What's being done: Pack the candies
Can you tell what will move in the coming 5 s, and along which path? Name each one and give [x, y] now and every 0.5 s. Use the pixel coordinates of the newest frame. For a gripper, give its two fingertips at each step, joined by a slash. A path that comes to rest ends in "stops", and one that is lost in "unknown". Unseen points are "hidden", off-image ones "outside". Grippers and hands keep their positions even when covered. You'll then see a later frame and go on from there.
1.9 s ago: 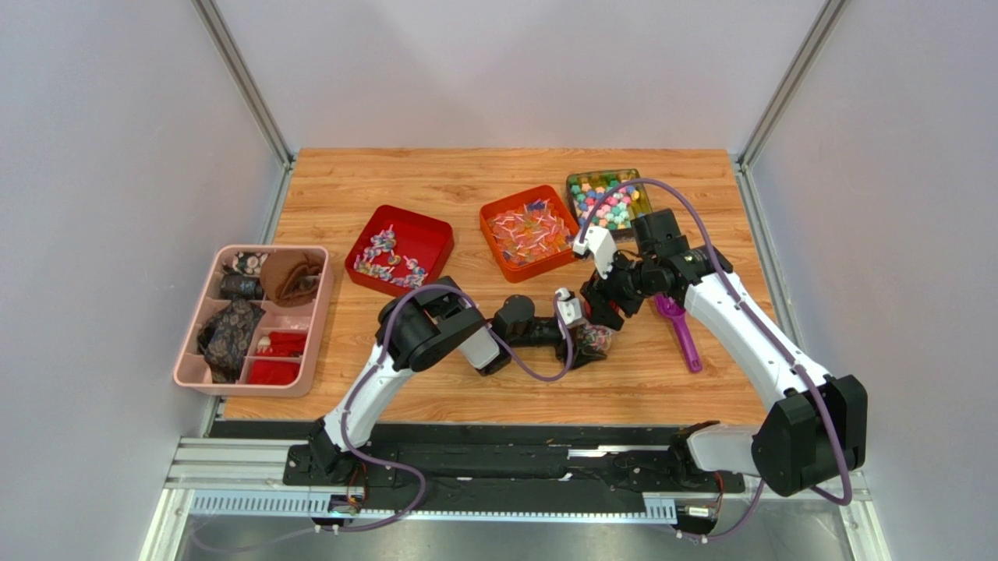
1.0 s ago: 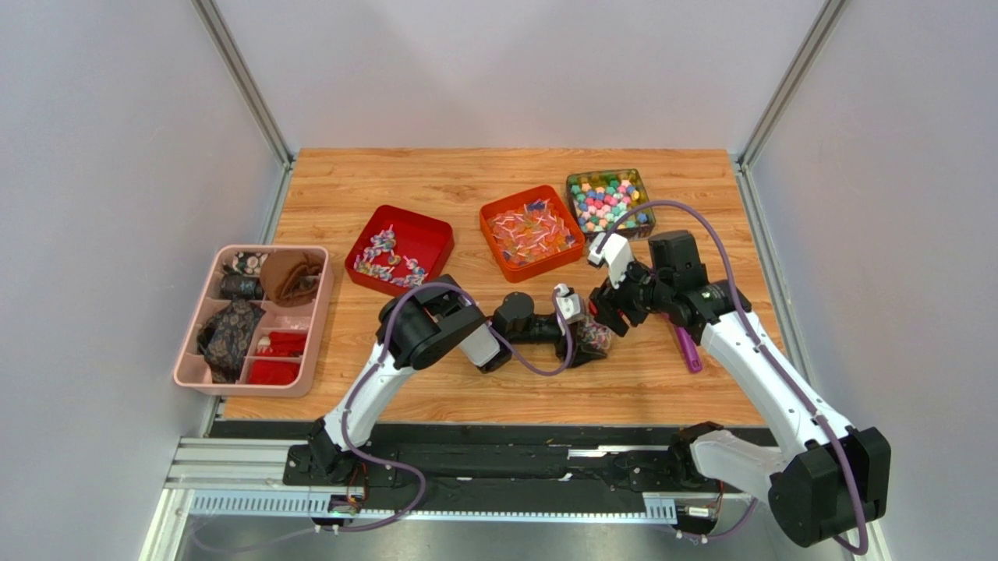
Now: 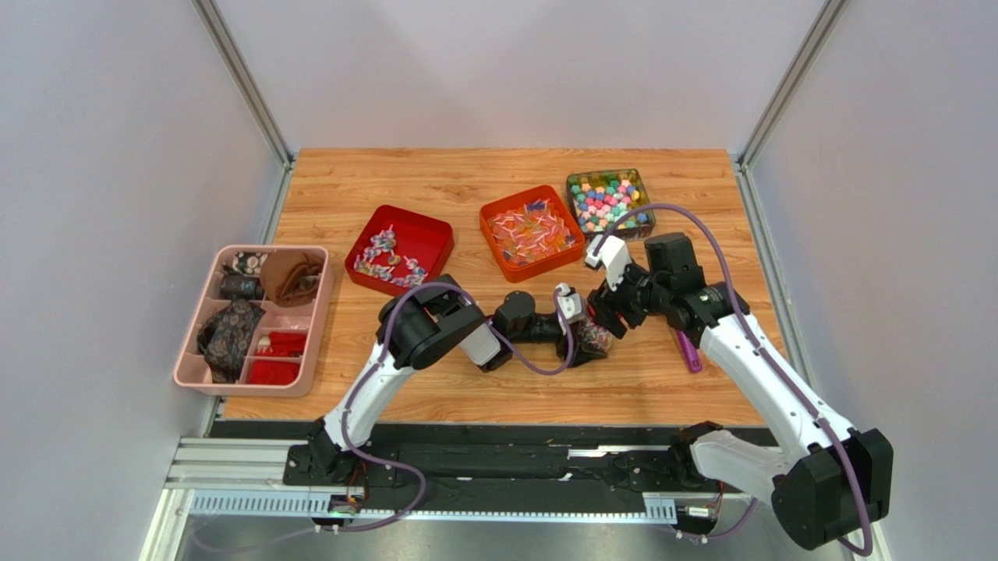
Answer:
robot's right gripper: [595, 320]/[612, 295] [594, 319]/[611, 295] [592, 321]/[609, 296] [596, 319]/[613, 294] [594, 320]/[611, 295] [597, 336]/[620, 302] [607, 311]/[626, 287] [600, 299]/[609, 289] [612, 299]/[615, 295] [620, 324]/[622, 321] [623, 320]/[628, 314]

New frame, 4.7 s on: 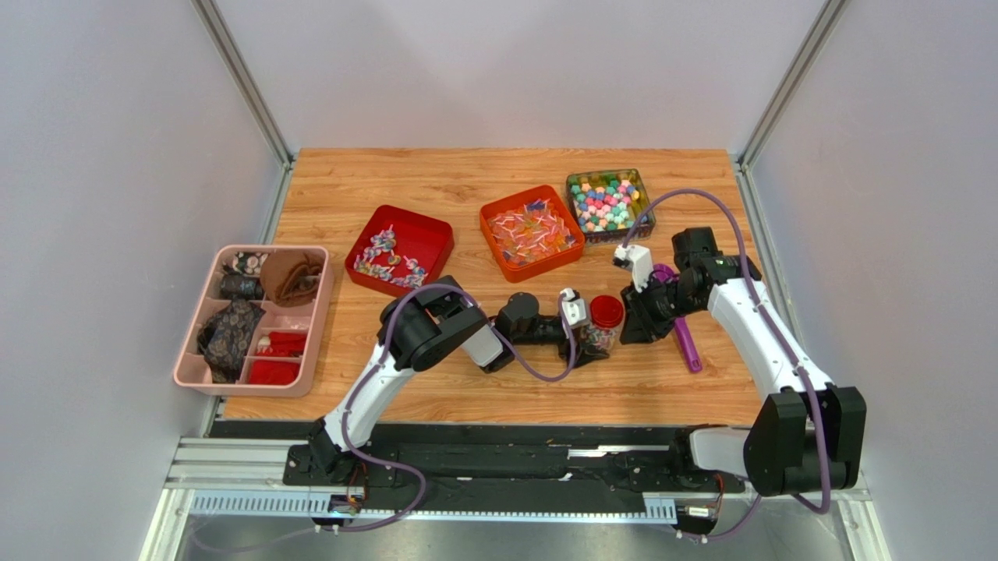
robot's right gripper: [621, 340]/[624, 337] [612, 294]/[621, 284] [603, 296]/[608, 290] [607, 301]/[610, 298] [618, 311]/[621, 307] [624, 335]/[628, 330] [608, 301]/[616, 292] [602, 301]/[606, 296] [616, 311]/[619, 307] [621, 336]/[625, 332] [615, 312]/[621, 305]

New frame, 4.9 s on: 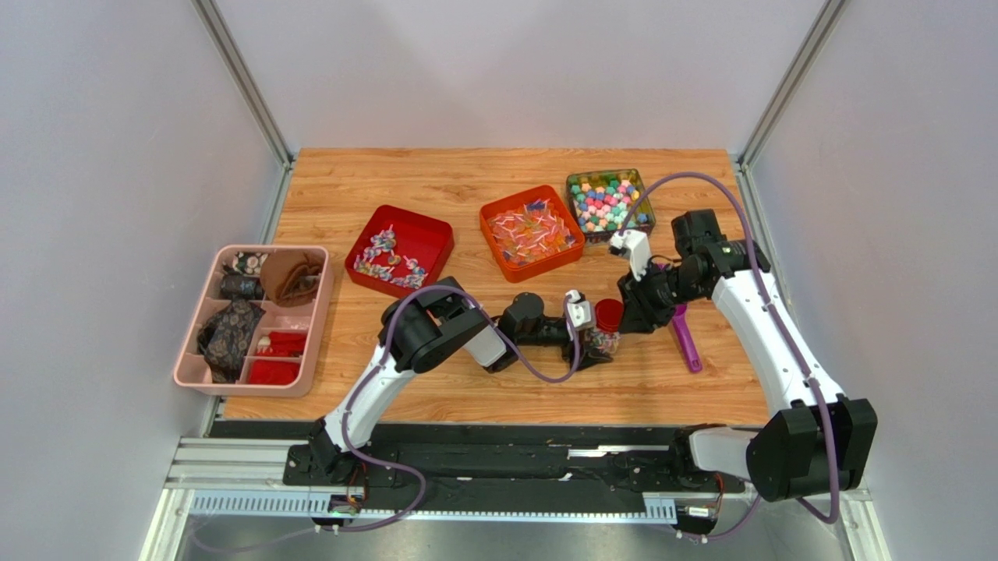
robot's right gripper: [620, 330]/[625, 323] [601, 302]/[607, 295] [601, 303]/[605, 297] [615, 309]/[619, 305] [622, 333]/[625, 329] [614, 301]/[621, 293] [604, 301]/[610, 295] [607, 303]/[611, 299] [621, 316]/[625, 312] [618, 320]/[622, 315] [621, 319]/[639, 302]

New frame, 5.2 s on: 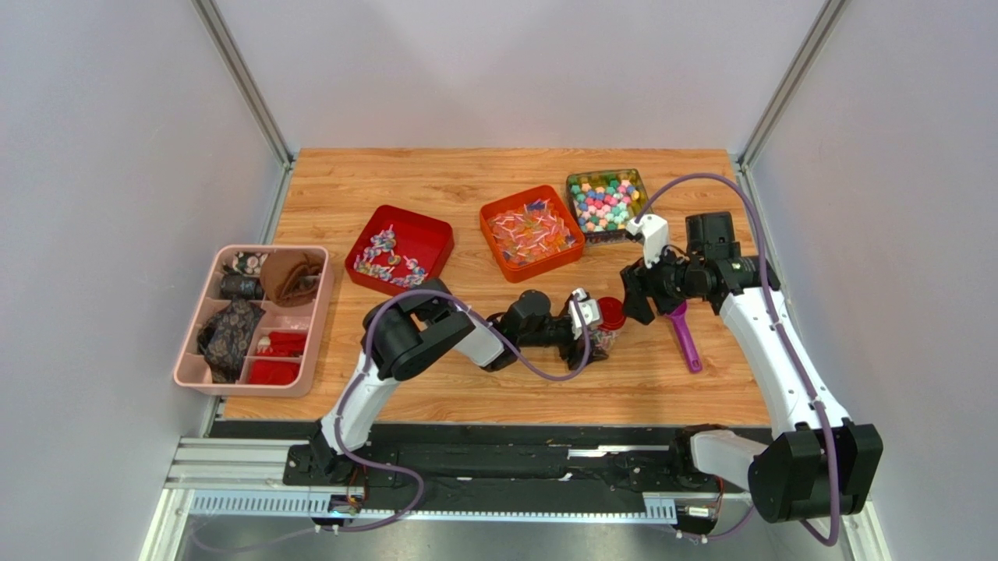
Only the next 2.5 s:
clear candy jar: [603, 332] [590, 329] [578, 325] stops
red jar lid: [608, 313] [595, 310] [582, 306] stops
robot's left gripper: [598, 323]/[606, 354] [583, 319]/[597, 348] [560, 313]/[577, 346] [538, 330]/[547, 367] [476, 228]/[487, 272] [418, 207]/[428, 268]
robot's right gripper: [623, 312]/[644, 294] [625, 310]/[649, 292] [624, 314]/[647, 295] [623, 313]/[647, 294] [623, 297]/[655, 272] [632, 295]/[666, 248]

